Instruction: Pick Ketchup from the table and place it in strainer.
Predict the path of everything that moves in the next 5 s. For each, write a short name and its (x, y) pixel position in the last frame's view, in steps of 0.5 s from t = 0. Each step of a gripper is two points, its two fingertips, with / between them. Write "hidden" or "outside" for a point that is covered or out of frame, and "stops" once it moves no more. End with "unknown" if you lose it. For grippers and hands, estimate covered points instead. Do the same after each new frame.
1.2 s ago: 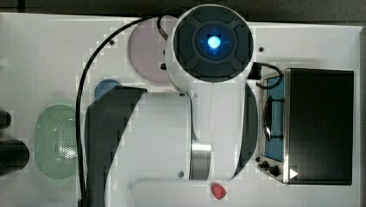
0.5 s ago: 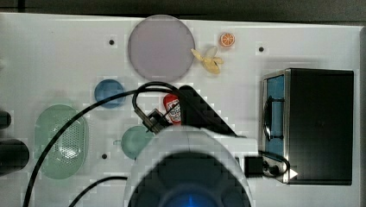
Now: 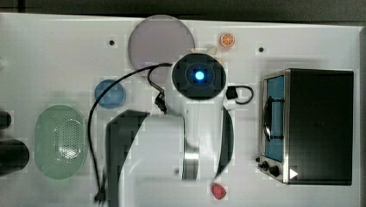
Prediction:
red ketchup bottle: hidden (174, 114) hidden hidden (177, 113) (176, 112) hidden (145, 105) (94, 122) (70, 131) (70, 132)
gripper: (197, 126)/(169, 109) (198, 117)/(169, 114) (192, 110)/(166, 113) (189, 115)/(166, 119) (187, 119)/(170, 122) (188, 123)/(172, 125) (191, 111)/(170, 114) (157, 105)/(131, 105) (100, 133)/(77, 134) (57, 139)/(34, 139) (60, 140)/(37, 138)

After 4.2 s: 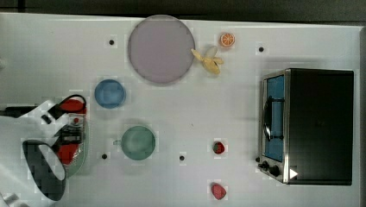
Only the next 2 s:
gripper: (78, 137)/(55, 137) (57, 139)/(35, 139) (65, 141)/(37, 138) (73, 132)/(43, 128) (117, 116)/(87, 102)

